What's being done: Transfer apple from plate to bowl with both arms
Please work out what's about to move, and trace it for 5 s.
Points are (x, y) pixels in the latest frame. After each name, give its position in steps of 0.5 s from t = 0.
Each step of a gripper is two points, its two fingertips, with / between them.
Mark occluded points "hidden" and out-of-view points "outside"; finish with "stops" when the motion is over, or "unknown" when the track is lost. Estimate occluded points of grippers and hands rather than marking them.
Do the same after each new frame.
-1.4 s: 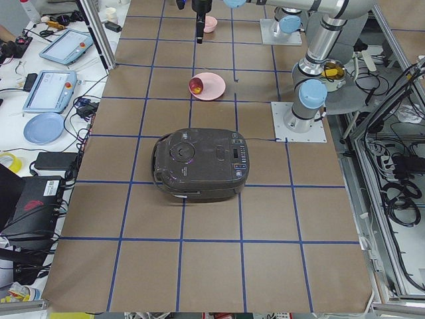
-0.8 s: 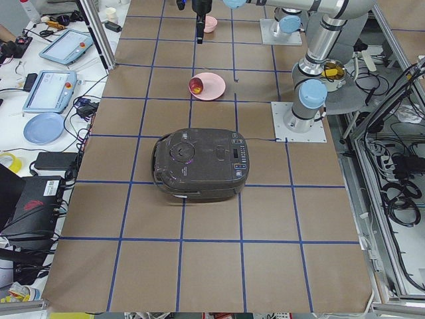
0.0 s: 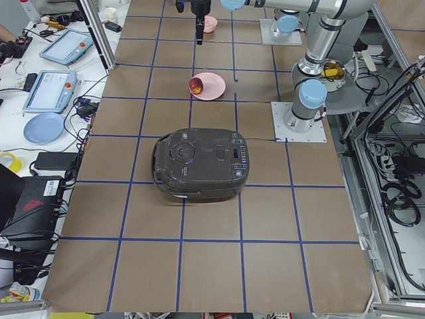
red-yellow apple: (196, 85) (196, 85) (196, 85) (196, 85) (196, 85) (196, 85) (196, 85) (196, 85) (196, 85) (196, 82) (195, 74)
robot's left gripper: (199, 46)/(200, 32) (200, 45)/(198, 32) (195, 56)/(196, 43) (193, 63)/(194, 51) (196, 53)/(196, 40) (193, 69)/(193, 57) (197, 82)/(197, 70) (195, 87)/(193, 76) (195, 89)/(192, 78) (195, 87)/(193, 78) (193, 77)/(192, 67)
robot's right gripper: outside outside outside outside outside (202, 14)/(201, 6) (205, 24)/(204, 16) (206, 26)/(205, 22) (203, 22)/(203, 22) (199, 32)/(199, 31) (202, 44)/(202, 44)

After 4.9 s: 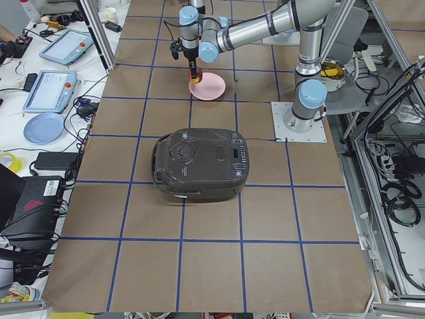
red-yellow apple: (195, 75) (195, 71) (194, 67) (198, 58) (204, 48) (208, 42) (206, 45) (205, 46) stops
robot's left gripper: (194, 79)/(192, 70) (192, 74)/(191, 65) (191, 71)/(191, 62) (194, 57)/(195, 48) (202, 44)/(203, 35) (205, 45)/(206, 36) (205, 47)/(205, 39) (204, 46)/(205, 35) (201, 47)/(200, 36) (196, 56)/(194, 44) (195, 58)/(195, 45)
robot's right gripper: (201, 41)/(201, 41) (205, 47)/(205, 47) (203, 44)/(202, 39) (197, 19)/(197, 12) outside outside outside outside outside outside outside

